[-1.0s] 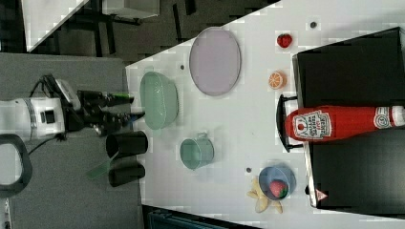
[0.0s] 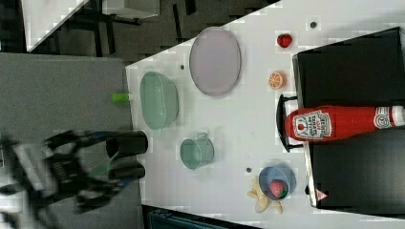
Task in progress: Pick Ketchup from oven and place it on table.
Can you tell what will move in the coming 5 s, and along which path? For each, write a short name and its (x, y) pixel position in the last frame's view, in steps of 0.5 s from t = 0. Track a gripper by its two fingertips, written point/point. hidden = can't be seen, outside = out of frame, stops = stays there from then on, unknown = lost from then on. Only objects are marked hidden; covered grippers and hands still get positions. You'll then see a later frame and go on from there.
red ketchup bottle: (342, 122) (342, 122) (342, 122) (342, 122) (342, 121) (310, 115) (221, 98) (132, 80) (169, 93) (210, 106) (249, 119)
black robot gripper: (118, 135)/(140, 175) (214, 125)/(227, 167) (310, 115)/(314, 160) (313, 111)/(317, 155) (312, 112)/(316, 151) (282, 109)/(290, 143) (203, 100)/(219, 128) (125, 91)/(148, 112) (161, 103)/(181, 121) (202, 115)/(218, 132) (237, 125)/(249, 141)

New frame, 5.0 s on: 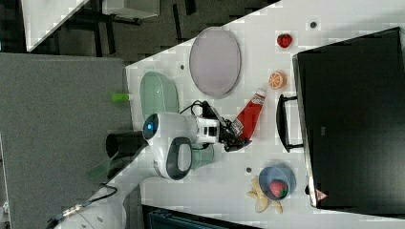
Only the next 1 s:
black robot gripper: (239, 126)/(252, 142) (208, 117)/(222, 135) (176, 108)/(193, 129)

